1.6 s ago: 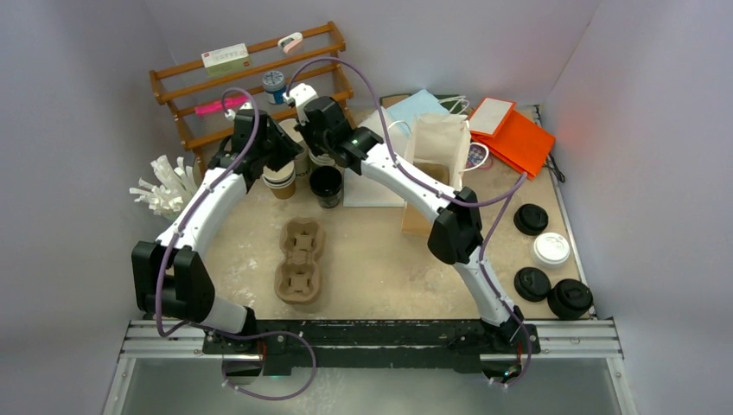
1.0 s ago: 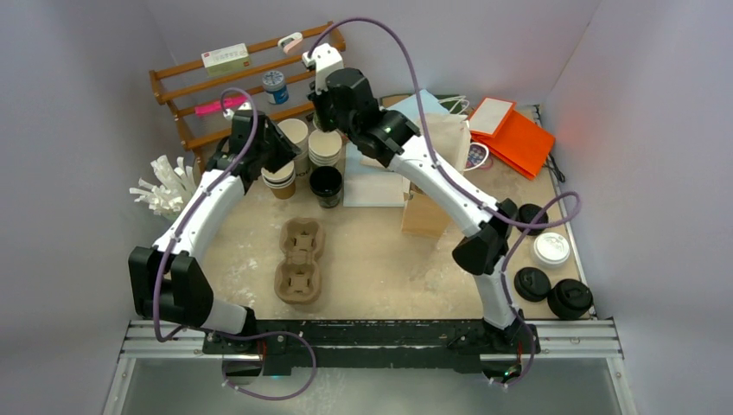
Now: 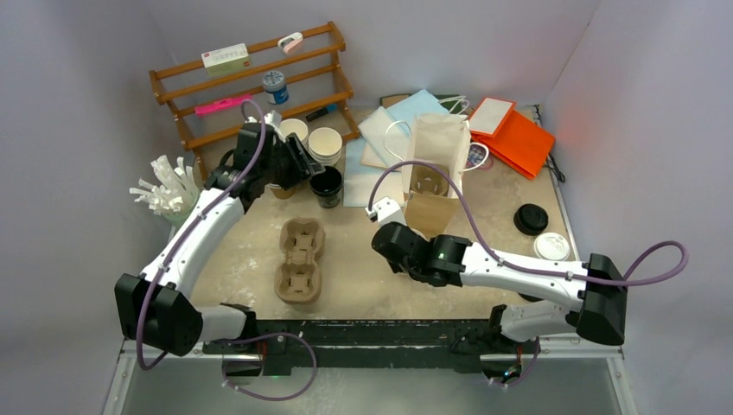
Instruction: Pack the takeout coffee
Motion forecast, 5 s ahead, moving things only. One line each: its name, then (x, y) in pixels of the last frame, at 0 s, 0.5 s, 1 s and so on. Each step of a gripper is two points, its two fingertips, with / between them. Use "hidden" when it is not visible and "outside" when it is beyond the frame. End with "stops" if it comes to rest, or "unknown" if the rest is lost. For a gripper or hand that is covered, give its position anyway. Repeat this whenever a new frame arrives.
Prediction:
robot's left gripper: (310, 175)/(322, 168) (317, 183)/(334, 176) (338, 215)/(362, 216) (370, 245)/(391, 254) (371, 250)/(393, 256) (366, 236)/(392, 249) (362, 234)/(388, 250) (361, 234)/(386, 251) (359, 237)/(384, 256) stops
robot's right gripper: (392, 249)/(392, 249) (383, 258)/(406, 246) (421, 257)/(457, 256) (448, 250)/(477, 270) (498, 195)/(519, 222) (521, 182)/(543, 206) (535, 192)/(554, 218) (558, 206)/(575, 236) (545, 224)/(562, 251) (546, 228)/(564, 254) (548, 231)/(567, 258)

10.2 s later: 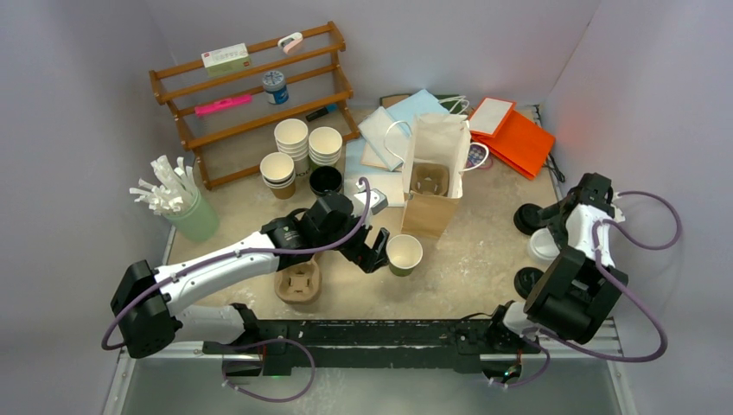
white cup lid: (547, 243) (547, 243) (547, 242) (546, 239) (544, 231) (518, 214) (484, 238) (452, 266) (451, 266) (451, 264) (450, 253)
robot's left gripper: (366, 240)/(388, 261) (366, 241)/(389, 262) (367, 240)/(390, 262) (367, 241)/(390, 262) (369, 241)/(391, 262) (369, 240)/(391, 262) (358, 229)/(383, 245) (359, 227)/(384, 237) stops
robot's right gripper: (545, 226)/(562, 255) (549, 226)/(565, 254) (549, 227)/(564, 254) (551, 225)/(564, 248) (550, 216)/(563, 240) (517, 199)/(535, 220) (476, 210)/(494, 228) (461, 236)/(481, 255) (457, 265)/(473, 280) (461, 273)/(467, 278) (467, 259)/(467, 259)

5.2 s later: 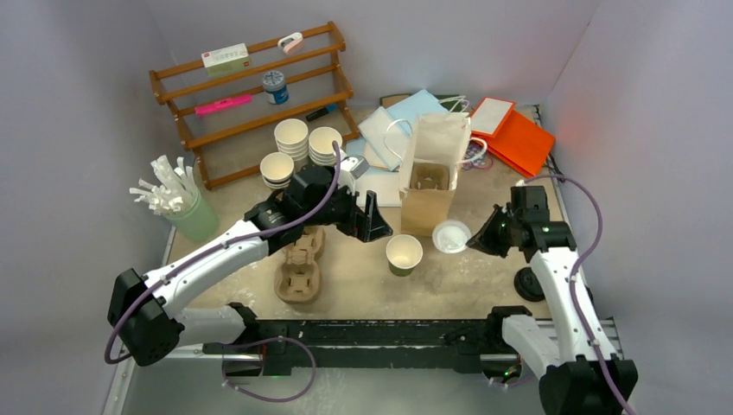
white cup lid: (451, 236) (441, 221) (436, 217) (437, 222) (438, 225) (437, 226) (431, 226) (416, 224) (409, 208) (398, 153) (388, 123)
robot's left gripper: (370, 219)/(392, 231) (391, 215)/(407, 222) (411, 220)/(424, 223) (407, 213)/(419, 215) (410, 221)/(423, 223) (415, 221)/(422, 223) (419, 222)/(421, 223) (406, 230)/(408, 231) (402, 209)/(402, 208) (397, 165)/(396, 164) (388, 134)/(387, 133)
robot's right gripper: (469, 242)/(469, 242) (457, 221)/(457, 221) (450, 217)/(450, 217) (457, 222)/(457, 222) (456, 226)/(456, 226) (455, 227)/(455, 227) (450, 227)/(457, 229) (436, 223)/(457, 224) (430, 190)/(441, 180) (418, 156)/(428, 137) (402, 145)/(413, 106)

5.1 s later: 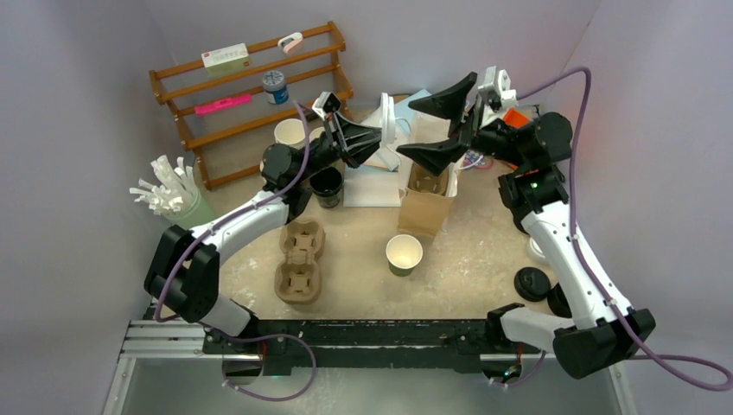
white cup lid: (387, 119) (387, 120) (387, 120) (389, 120) (394, 122) (395, 123) (394, 122) (393, 121) (391, 120) (395, 130) (410, 173)
robot's left gripper: (389, 132)/(388, 130) (395, 130)/(394, 129) (394, 131)/(393, 130) (396, 132)/(395, 130) (396, 133)/(395, 131) (396, 133)/(395, 131) (396, 129)/(395, 128) (397, 131)/(396, 130) (397, 133)/(395, 130) (385, 133)/(375, 119) (364, 140)/(360, 126)
robot's right gripper: (399, 146)/(409, 105) (391, 144)/(398, 102) (389, 142)/(396, 101) (388, 137)/(396, 98) (392, 144)/(400, 105) (392, 143)/(401, 103) (392, 146)/(399, 106) (391, 144)/(398, 106) (391, 141)/(397, 108) (393, 148)/(401, 115) (412, 193)/(420, 161)

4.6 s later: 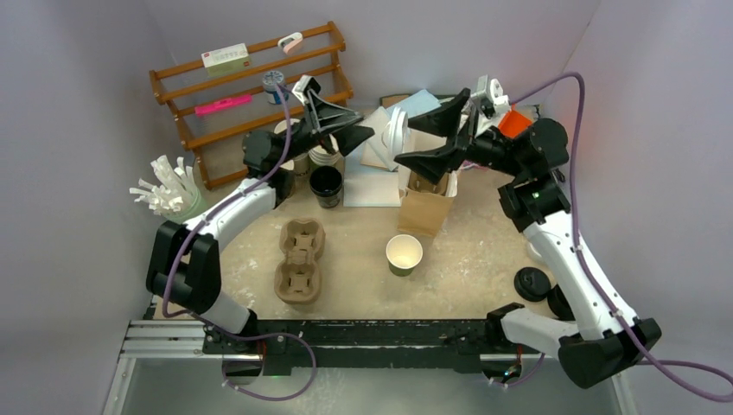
white cup lid: (396, 134) (413, 187) (418, 231) (426, 237) (429, 251) (432, 247) (439, 246) (438, 245) (428, 242) (408, 246) (410, 247)
brown paper bag: (432, 173) (432, 173) (432, 173) (432, 173) (432, 173) (440, 169) (456, 162) stops
cardboard cup carrier: (429, 179) (429, 179) (429, 179) (429, 179) (429, 179) (435, 176) (446, 170) stops
robot's left gripper: (373, 128)/(362, 114) (365, 140)/(364, 126) (382, 156)/(388, 148) (371, 192)/(380, 186) (375, 214)/(385, 211) (398, 220)/(406, 219) (443, 214)/(450, 214) (417, 208)/(429, 211) (372, 210)/(385, 211) (367, 230)/(379, 231) (358, 242)/(370, 244)
robot's right gripper: (397, 155)/(405, 123) (416, 208)/(424, 178) (415, 242)/(428, 228) (421, 242)/(438, 237) (423, 254)/(441, 255) (425, 249)/(443, 252) (434, 248)/(454, 252) (434, 246)/(454, 251) (423, 243)/(443, 246) (396, 242)/(421, 238) (400, 250)/(425, 245)

